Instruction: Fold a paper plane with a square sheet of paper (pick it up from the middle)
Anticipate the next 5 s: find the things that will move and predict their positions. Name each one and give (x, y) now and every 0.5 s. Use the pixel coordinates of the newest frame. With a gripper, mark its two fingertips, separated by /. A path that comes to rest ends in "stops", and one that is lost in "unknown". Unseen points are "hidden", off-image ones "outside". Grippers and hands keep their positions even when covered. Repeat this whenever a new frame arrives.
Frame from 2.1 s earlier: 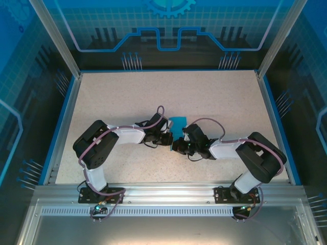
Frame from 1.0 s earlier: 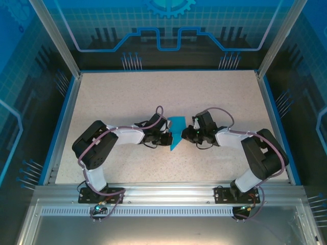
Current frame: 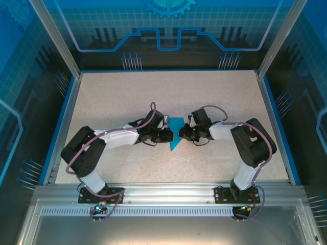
robot's left gripper: (171, 138)/(173, 138) (172, 141)/(172, 141) (171, 142)/(171, 142) (157, 135)/(172, 134) (144, 132)/(162, 131) (130, 135)/(148, 133) (119, 139)/(137, 134) (122, 133)/(139, 129) (125, 118)/(143, 111) stops
robot's right gripper: (179, 135)/(181, 136) (179, 132)/(180, 133) (179, 134)/(181, 134) (180, 131)/(181, 132) (179, 131)/(180, 131) (181, 128)/(187, 129) (181, 138)/(186, 139) (179, 135)/(184, 135) (184, 142)/(190, 143) (181, 139)/(187, 140) (180, 139)/(186, 140)

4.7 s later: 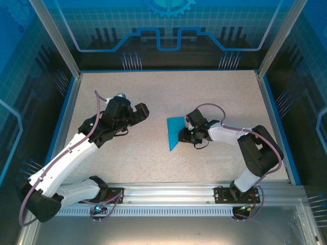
robot's left gripper: (128, 118)/(144, 110) (127, 117)/(144, 109) (129, 116)/(145, 108) (130, 116)/(147, 107) (132, 115)/(149, 110) (123, 123)/(140, 122) (138, 134)/(153, 132) (159, 148)/(171, 150) (173, 142)/(182, 144) (171, 138)/(178, 140) (168, 144)/(177, 147)
robot's right gripper: (180, 139)/(186, 140) (183, 140)/(189, 142) (179, 138)/(187, 141) (179, 138)/(186, 141) (179, 138)/(186, 141) (176, 134)/(182, 137) (172, 131)/(178, 133) (174, 134)/(179, 134) stops

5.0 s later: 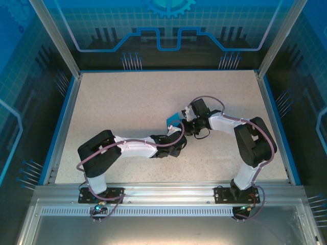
robot's left gripper: (168, 144)/(177, 147) (169, 142)/(176, 144) (168, 142)/(176, 146) (170, 140)/(178, 143) (171, 141)/(179, 144) (171, 140)/(176, 142) (169, 139)/(175, 141) (171, 141)/(172, 141) (164, 145)/(164, 145) stops
robot's right gripper: (177, 133)/(178, 133) (177, 133)/(178, 133) (176, 133)/(177, 133) (176, 132)/(177, 132) (177, 131)/(178, 131) (177, 130)/(178, 131) (176, 130)/(177, 130) (176, 130)/(178, 131) (171, 128)/(177, 129) (172, 130)/(179, 133) (169, 134)/(172, 135)

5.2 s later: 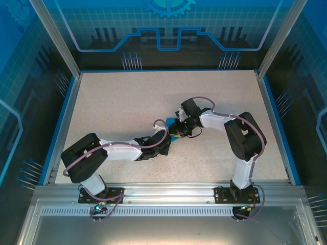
robot's right gripper: (169, 134)/(172, 135) (169, 134)/(172, 135) (169, 133)/(172, 134) (169, 133)/(172, 134) (169, 133)/(172, 134) (173, 128)/(179, 130) (169, 133)/(171, 133) (164, 129)/(166, 129) stops

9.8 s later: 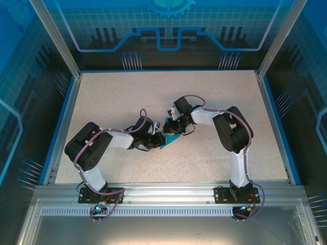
robot's left gripper: (165, 144)/(166, 144) (165, 144)/(165, 144) (165, 144)/(165, 144) (165, 144)/(165, 144) (165, 144)/(165, 144) (165, 144)/(166, 144) (166, 143)/(166, 143) (166, 143)/(166, 143) (166, 143)/(166, 143) (165, 144)/(166, 143) (168, 151)/(168, 151)
robot's right gripper: (164, 133)/(167, 134) (165, 133)/(168, 134) (169, 132)/(172, 133) (168, 131)/(170, 132) (166, 133)/(168, 134) (169, 127)/(172, 128) (176, 118)/(179, 119) (179, 114)/(181, 115) (170, 124)/(172, 125) (176, 115)/(178, 116) (180, 115)/(183, 116)

